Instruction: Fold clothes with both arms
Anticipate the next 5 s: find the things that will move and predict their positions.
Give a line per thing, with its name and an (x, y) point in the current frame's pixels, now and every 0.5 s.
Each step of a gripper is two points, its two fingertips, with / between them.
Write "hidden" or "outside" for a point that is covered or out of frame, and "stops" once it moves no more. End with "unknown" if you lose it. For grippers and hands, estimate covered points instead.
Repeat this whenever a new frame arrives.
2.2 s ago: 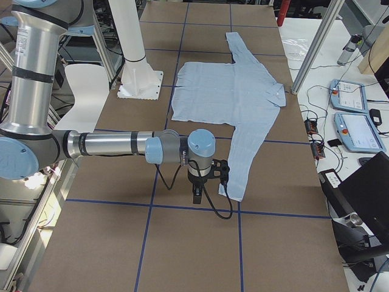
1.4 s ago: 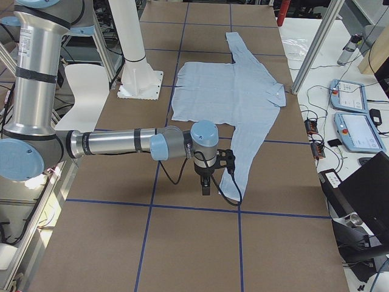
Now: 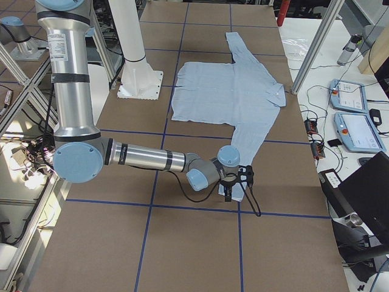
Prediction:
light blue long-sleeved shirt: (233, 101) (233, 101) (233, 101) (233, 100) (233, 98) (233, 96) (233, 93) stops
robot's right gripper: (227, 182)/(228, 198) (227, 184)/(227, 198) (228, 190)/(228, 192) (231, 183)/(231, 183) (246, 150)/(246, 150) (250, 111)/(250, 111) (246, 81)/(246, 81) (241, 65)/(241, 65) (235, 63)/(235, 64) (233, 64)/(235, 71) (239, 69)/(241, 79)

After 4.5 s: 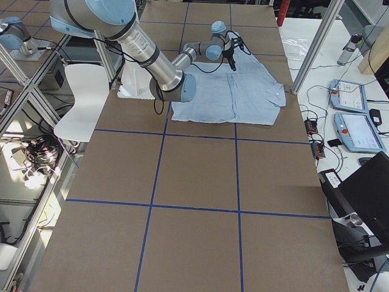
robot's left gripper: outside outside outside/(220, 0) (226, 2)/(222, 6) (227, 6)/(225, 10) (229, 10)/(228, 15) (230, 15)/(229, 21) (230, 26)/(228, 31) (228, 30)/(227, 35) (228, 34)/(227, 36) (227, 34)/(227, 35)
robot's right gripper: (233, 64)/(235, 71) (239, 69)/(240, 78) (243, 86)/(247, 97) (235, 116)/(241, 129) (221, 143)/(227, 160) (209, 159)/(211, 177) (202, 166)/(203, 185) stops

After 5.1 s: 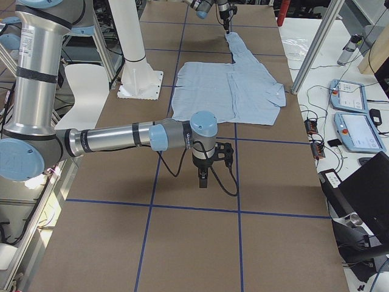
robot's left gripper: (228, 34)/(228, 34) (231, 32)/(231, 32) (238, 36)/(238, 36) (237, 54)/(237, 54) (240, 67)/(240, 67) (232, 83)/(232, 83) (224, 89)/(225, 91) (216, 76)/(215, 82) (207, 56)/(204, 61) (201, 46)/(198, 50) (196, 51)/(194, 56)
robot's right gripper: (202, 166)/(203, 186) (202, 166)/(203, 186) (202, 166)/(203, 186) (202, 166)/(202, 186) (201, 167)/(201, 186) (201, 167)/(201, 186) (201, 166)/(201, 186) (203, 161)/(203, 180) (205, 140)/(203, 157) (192, 120)/(188, 134) (181, 116)/(177, 128)

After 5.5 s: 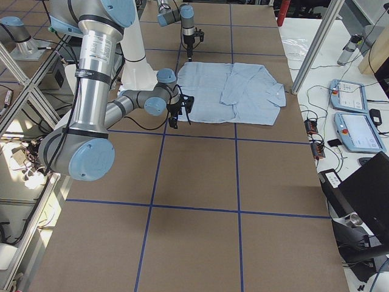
light blue long-sleeved shirt: (230, 93) (230, 93) (230, 93) (230, 93) (230, 93) (230, 93) (230, 93) (230, 93) (230, 93) (226, 91) (221, 90)
robot's left gripper: (191, 57)/(190, 63) (191, 59)/(190, 65) (191, 61)/(190, 65) (189, 63)/(188, 67) (188, 65)/(188, 65) (188, 64)/(188, 64) stops
robot's right gripper: (180, 115)/(176, 128) (180, 115)/(176, 128) (180, 115)/(176, 128) (180, 115)/(176, 128) (180, 116)/(176, 128) (180, 117)/(176, 130) (178, 114)/(174, 126) (178, 113)/(175, 122) (176, 115)/(174, 122) (175, 117)/(174, 121) (174, 116)/(174, 116)

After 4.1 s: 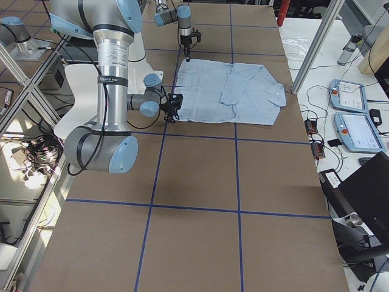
light blue long-sleeved shirt: (230, 92) (225, 91) (220, 90) (216, 88) (213, 88) (210, 88) (213, 89) (218, 89) stops
robot's left gripper: (188, 62)/(188, 62) (188, 62)/(188, 62) (187, 60)/(187, 60) (176, 48)/(176, 48) (164, 40)/(164, 40) (185, 37)/(185, 37) (212, 38)/(212, 38) (222, 47)/(222, 47) (228, 56)/(228, 56) (230, 59)/(230, 59) (230, 55)/(229, 58)
robot's right gripper: (176, 115)/(174, 122) (175, 117)/(174, 120) (173, 114)/(173, 114) (160, 101)/(160, 101) (148, 86)/(148, 86) (174, 79)/(174, 79) (208, 79)/(208, 79) (224, 89)/(224, 89) (231, 101)/(231, 101) (233, 109)/(233, 109) (235, 108)/(234, 110)

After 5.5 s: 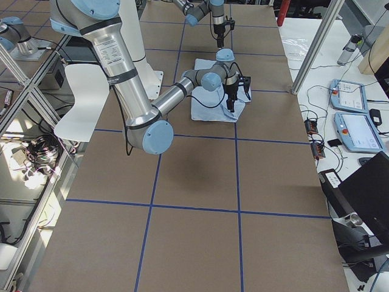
light blue long-sleeved shirt: (219, 91) (219, 91) (219, 91) (219, 90) (216, 86) (220, 81) (228, 78) (235, 74) stops
robot's left gripper: (222, 48)/(220, 53) (205, 56)/(203, 61) (199, 60)/(198, 65) (198, 64)/(198, 64) (203, 56)/(203, 56) (227, 48)/(227, 48) (251, 51)/(251, 51) (261, 45)/(260, 49) (255, 39)/(254, 46) stops
robot's right gripper: (235, 101)/(233, 112) (235, 100)/(232, 112) (235, 100)/(232, 112) (235, 101)/(232, 112) (235, 100)/(232, 111) (234, 99)/(232, 110) (234, 95)/(232, 106) (234, 88)/(232, 100) (235, 81)/(230, 91) (233, 86)/(228, 94) (230, 89)/(226, 96)

